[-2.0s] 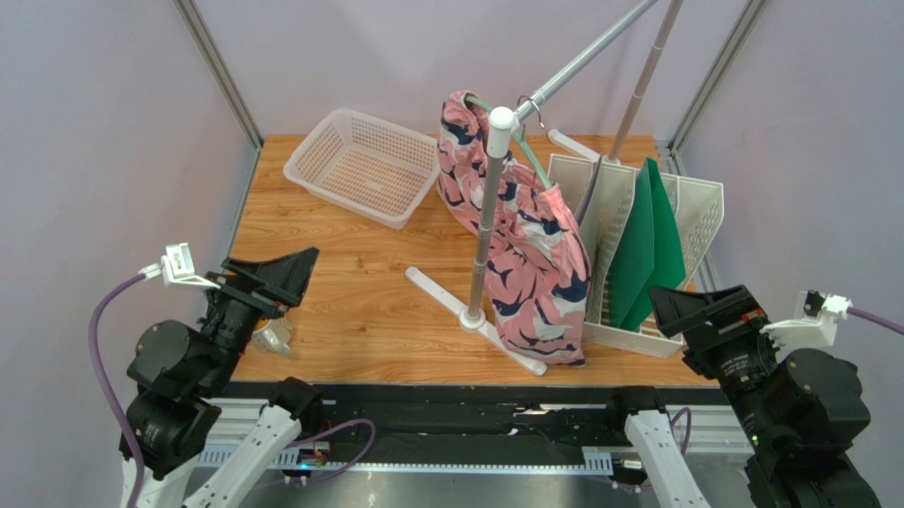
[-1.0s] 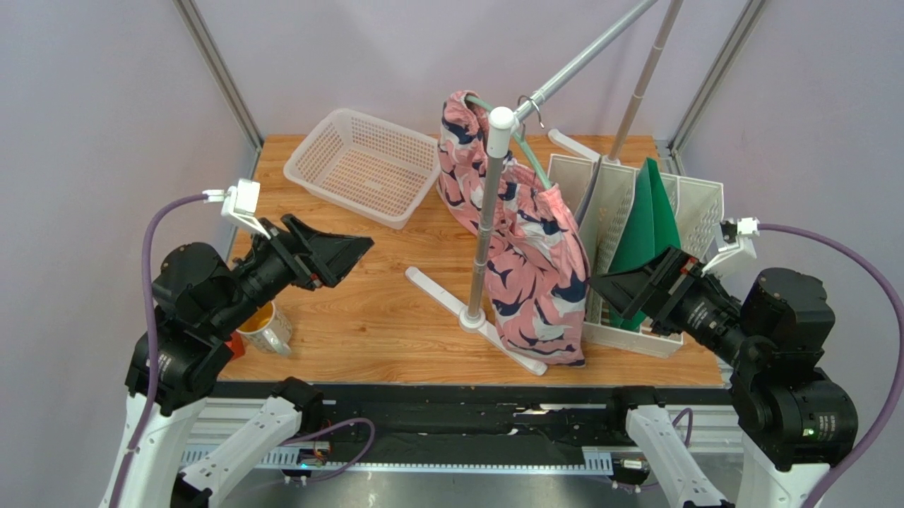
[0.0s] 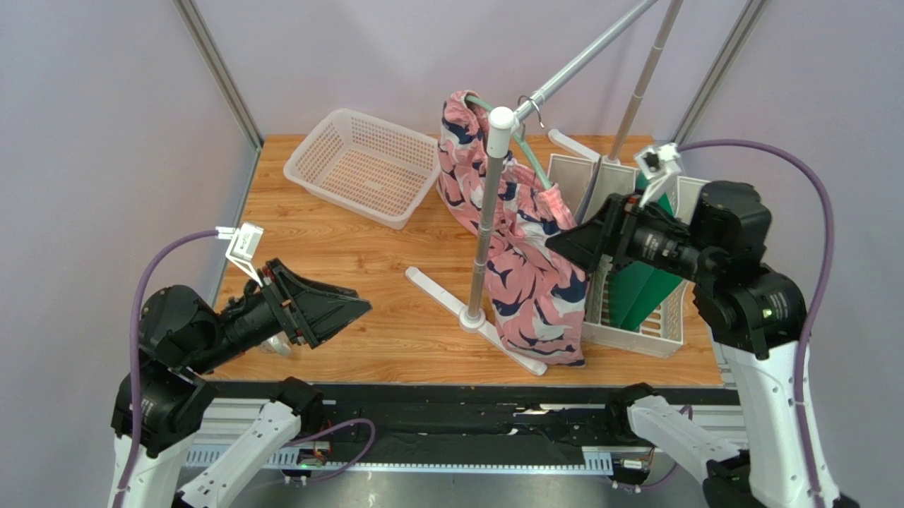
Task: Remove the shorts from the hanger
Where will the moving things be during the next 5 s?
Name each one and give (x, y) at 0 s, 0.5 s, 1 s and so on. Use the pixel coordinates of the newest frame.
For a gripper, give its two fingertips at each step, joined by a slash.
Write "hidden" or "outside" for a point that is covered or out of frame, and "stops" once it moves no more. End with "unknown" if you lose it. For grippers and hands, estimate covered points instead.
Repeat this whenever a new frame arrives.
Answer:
pink patterned shorts: (518, 237) (520, 236) (526, 235) (522, 238) (502, 260) (492, 270) stops
light green hanger: (511, 150) (518, 149) (540, 139) (514, 133) (485, 163) (466, 181) (465, 182) (462, 182) (463, 180) stops
robot's left gripper: (358, 291)/(370, 299) (348, 288)/(363, 300) (348, 282)/(366, 292) (353, 277)/(368, 285) (381, 243)/(394, 244) (424, 165)/(438, 162) (445, 149)/(459, 155) (463, 147)/(475, 151) (473, 144)/(473, 144) (470, 142)/(470, 142) (476, 147)/(476, 147)
robot's right gripper: (546, 239)/(568, 232) (546, 233)/(556, 231) (549, 224)/(551, 224) (521, 204)/(524, 204) (493, 230)/(496, 230) (485, 234)/(487, 234) (487, 235)/(489, 234) (487, 233)/(489, 232) (487, 229)/(493, 228) (494, 203)/(523, 203) (498, 196)/(526, 199)

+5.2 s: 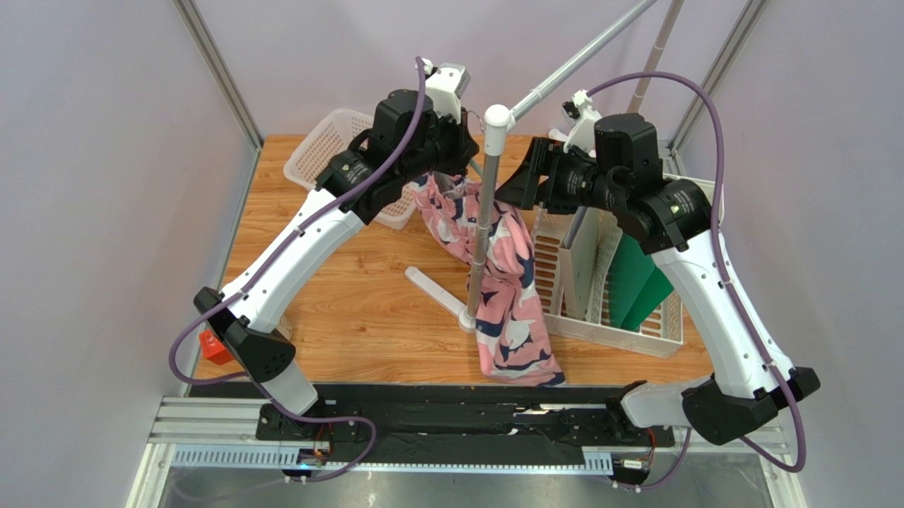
pink patterned shorts: (493, 270) (492, 271) (492, 271) (492, 271) (492, 272) (494, 274) (494, 279) (490, 283) (478, 286) (469, 285) (469, 285)
robot's left gripper: (478, 148)/(478, 148) (480, 155)/(480, 155) (483, 155)/(483, 155) (482, 156)/(482, 156) (470, 150)/(470, 150) (461, 144)/(461, 144) (462, 138)/(462, 138) (462, 153)/(462, 153) (445, 150)/(445, 150) stops
robot's right gripper: (498, 193)/(526, 196) (496, 184)/(506, 185) (492, 187)/(503, 189) (498, 187)/(498, 187) (516, 209)/(516, 209) (534, 246)/(534, 246) (534, 262)/(534, 262) (498, 216)/(498, 216) (494, 230)/(499, 231) (516, 243)/(545, 249) (534, 234)/(561, 225)

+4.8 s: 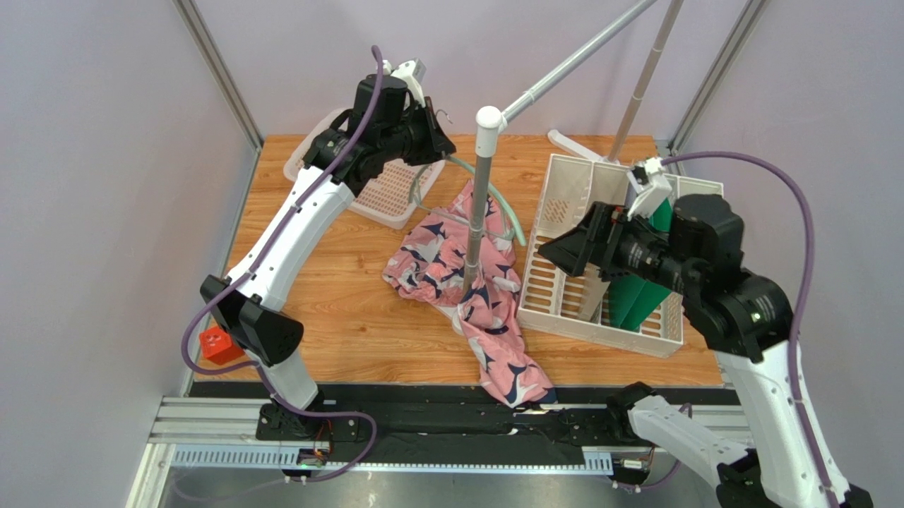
light green hanger: (468, 193) (466, 186) (473, 188) (475, 190) (492, 177) (522, 139) (561, 83) (600, 44) (616, 43) (633, 64) (660, 68)
robot's left gripper: (453, 148)/(453, 148) (452, 140)/(452, 140) (459, 146)/(459, 146) (462, 154)/(462, 154) (415, 166)/(437, 158) (378, 242)/(398, 240) (376, 255)/(394, 254) (373, 261)/(391, 261) (372, 265)/(390, 266) (370, 269)/(390, 271) (380, 272)/(401, 272)
robot's right gripper: (539, 248)/(569, 248) (509, 206)/(537, 199) (509, 206)/(528, 202) (520, 207)/(522, 207) (534, 199)/(536, 199) (576, 149)/(578, 150) (614, 105)/(616, 107) (660, 70)/(662, 72) (680, 71)/(681, 72) (685, 84)/(691, 94) (666, 145)/(683, 169)

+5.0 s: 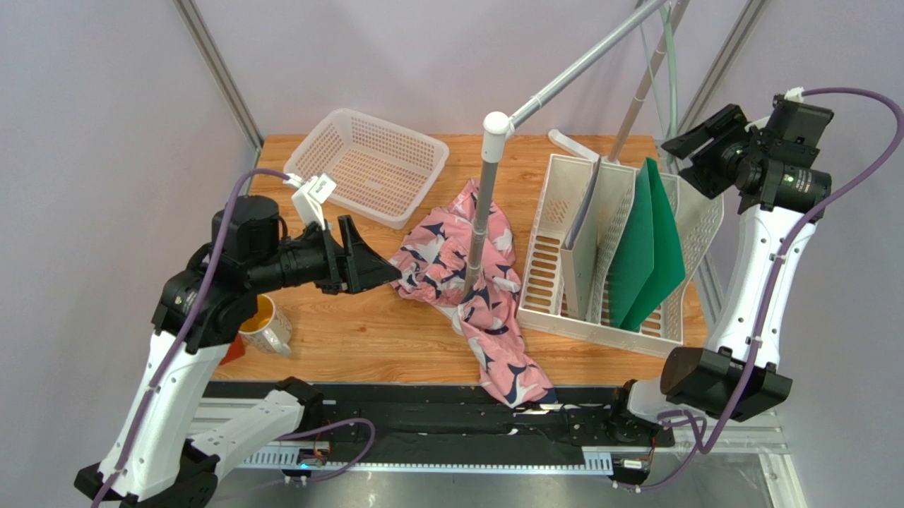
pink patterned shorts: (469, 285) (469, 285) (469, 285) (469, 285) (457, 256) (400, 200) (354, 204) (376, 248) (389, 289) (392, 299) (394, 304)
light green hanger: (660, 68) (637, 66) (647, 64) (654, 60) (643, 56) (643, 53) (637, 50) (643, 61) (636, 52) (638, 53) (643, 56)
robot's left gripper: (380, 272)/(401, 272) (404, 261)/(426, 252) (436, 256)/(459, 247) (453, 249)/(462, 247) (410, 191)/(410, 191) (324, 96)/(324, 96) (316, 74)/(316, 74) (340, 128)/(340, 128) (347, 248)/(347, 248) (359, 291)/(397, 285) (384, 290)/(421, 299)
robot's right gripper: (666, 145)/(683, 169) (607, 187)/(636, 203) (576, 221)/(605, 230) (572, 216)/(606, 221) (566, 212)/(598, 217) (558, 212)/(591, 215) (553, 210)/(585, 213) (548, 210)/(581, 212) (544, 212)/(577, 213) (541, 216)/(573, 217) (542, 220)/(575, 221)

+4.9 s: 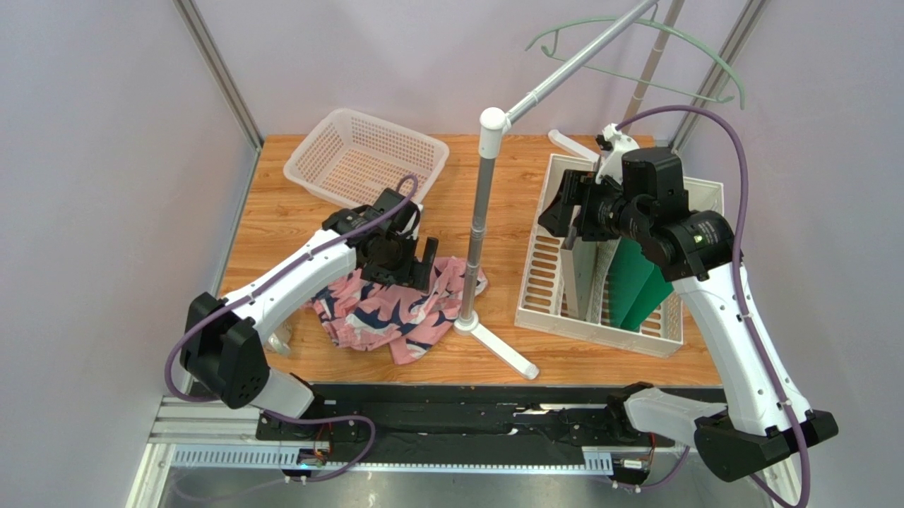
pink patterned shorts: (393, 303) (399, 305) (398, 304) (389, 275) (392, 189) (383, 114) (365, 145) (367, 160) stops
robot's left gripper: (387, 284)/(425, 290) (389, 305)/(425, 317) (395, 321)/(418, 327) (401, 304)/(401, 304) (397, 163)/(397, 163) (371, 68)/(371, 68) (369, 121)/(369, 121) (372, 166)/(372, 166) (359, 170)/(378, 150) (388, 183)/(416, 170) (405, 256)/(427, 262)
robot's right gripper: (541, 220)/(573, 221) (544, 219)/(578, 220) (545, 219)/(579, 220) (548, 214)/(582, 215) (551, 213)/(585, 212) (559, 207)/(596, 206) (578, 196)/(618, 197) (581, 195)/(621, 197) (571, 203)/(610, 204) (553, 215)/(590, 212) (508, 291)/(525, 277)

